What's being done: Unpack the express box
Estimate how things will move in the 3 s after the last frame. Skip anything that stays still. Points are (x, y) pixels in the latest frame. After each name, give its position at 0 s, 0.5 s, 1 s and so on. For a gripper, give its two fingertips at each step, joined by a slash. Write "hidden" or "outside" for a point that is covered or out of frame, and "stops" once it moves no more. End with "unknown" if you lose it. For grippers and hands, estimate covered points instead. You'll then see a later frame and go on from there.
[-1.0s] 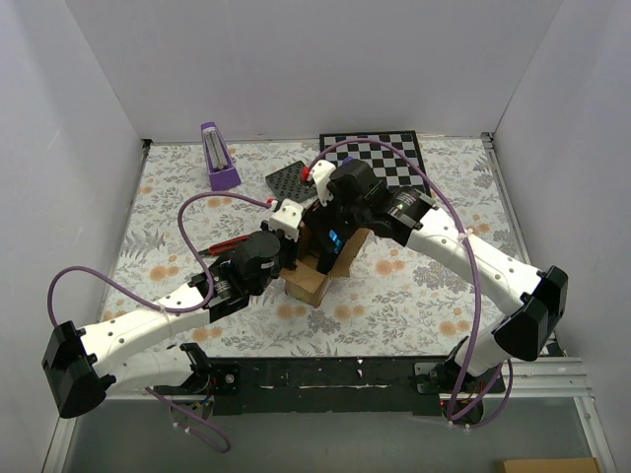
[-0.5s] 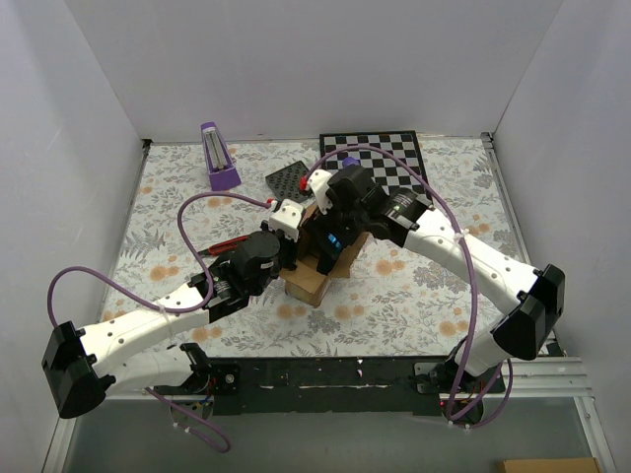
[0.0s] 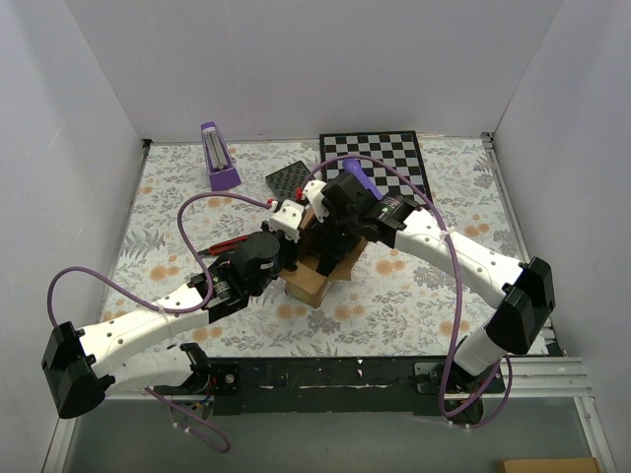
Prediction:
slim blue and white carton: (330, 252) (337, 229) (351, 204) (391, 187) (396, 237) (386, 257) (382, 270)
robot's left gripper: (297, 232)/(302, 234) (296, 232)/(301, 234) (293, 232)/(298, 234) (287, 233)/(292, 235) (282, 235)/(287, 237) (282, 236)/(287, 237) (274, 230)/(296, 236)
robot's right gripper: (326, 252)/(337, 237) (322, 233)/(334, 218) (359, 198)/(377, 184) (401, 181)/(425, 170) (397, 236)/(417, 228) (387, 259)/(407, 252) (377, 245)/(412, 236)

